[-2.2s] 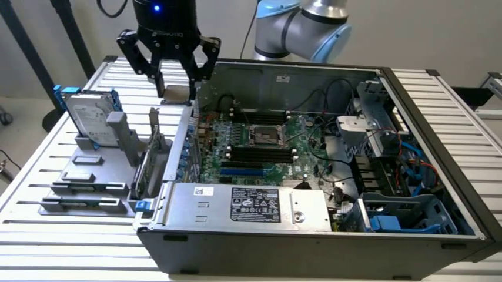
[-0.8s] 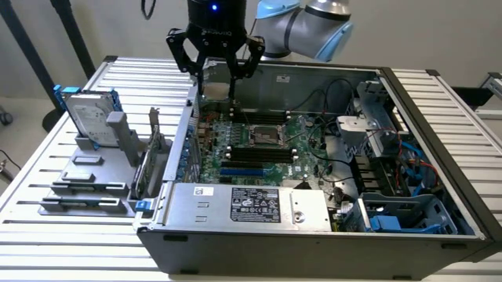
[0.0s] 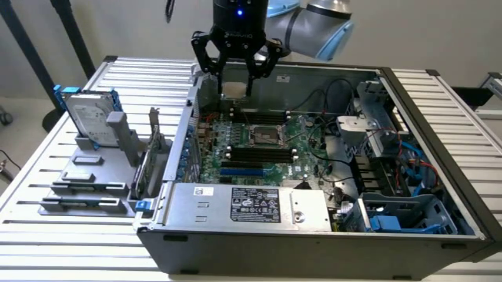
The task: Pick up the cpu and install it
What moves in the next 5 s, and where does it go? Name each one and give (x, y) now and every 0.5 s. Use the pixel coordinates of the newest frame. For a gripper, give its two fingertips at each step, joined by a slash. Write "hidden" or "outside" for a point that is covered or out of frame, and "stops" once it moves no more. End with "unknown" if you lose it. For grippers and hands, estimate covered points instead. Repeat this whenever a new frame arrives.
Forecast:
silver CPU chip: (234, 91) (243, 91) (253, 90) (262, 92) (268, 94) (271, 97) (270, 99) stops
gripper: (247, 93)/(223, 92) (256, 93)/(232, 91) (265, 92)/(242, 91) (274, 94)/(252, 92) (280, 96)/(258, 95) (281, 99)/(260, 98) (280, 102)/(259, 101) stops

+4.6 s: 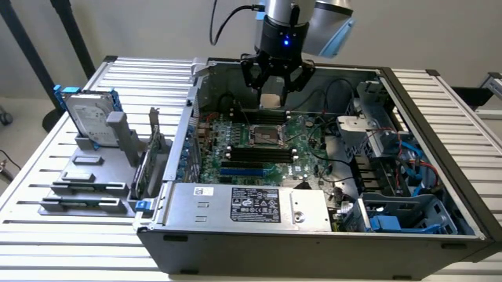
silver CPU chip: (270, 102) (269, 102) (269, 103) (269, 104) (269, 105) (269, 106) (269, 108) (268, 110) (268, 111) stops
gripper: (280, 104)/(259, 102) (280, 105)/(259, 103) (280, 106)/(259, 103) (280, 107)/(259, 103) (280, 109)/(260, 103) (279, 110)/(260, 104) (279, 112)/(261, 105) (279, 114)/(261, 106) (278, 117)/(262, 107) (278, 119)/(262, 108) (277, 121)/(263, 110)

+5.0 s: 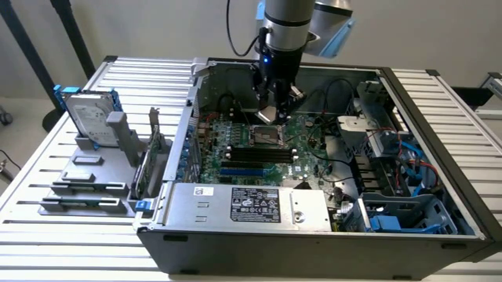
silver CPU chip: (268, 115) (268, 117) (268, 118) (268, 120) (268, 121) (268, 123) (268, 125) stops
gripper: (277, 121)/(263, 110) (277, 123)/(264, 111) (276, 125)/(265, 113) (275, 127)/(266, 114) (275, 129)/(267, 116) (274, 131)/(268, 117) (273, 132)/(269, 118) (273, 134)/(270, 120) (272, 134)/(270, 120) (266, 135)/(265, 121) (266, 135)/(265, 121)

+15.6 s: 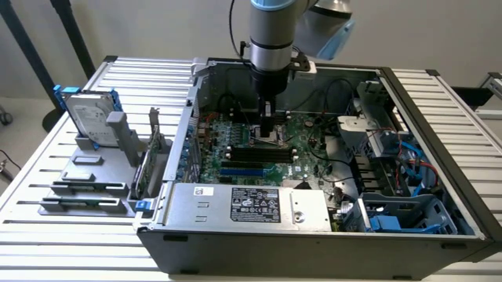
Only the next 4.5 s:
gripper: (265, 136)/(265, 120) (259, 134)/(258, 119) (252, 130)/(252, 121) (252, 127)/(252, 124) (252, 125)/(252, 125) (252, 125)/(252, 125) (252, 125)/(252, 125) (253, 125)/(253, 125) (262, 122)/(262, 122) (272, 117)/(272, 117)

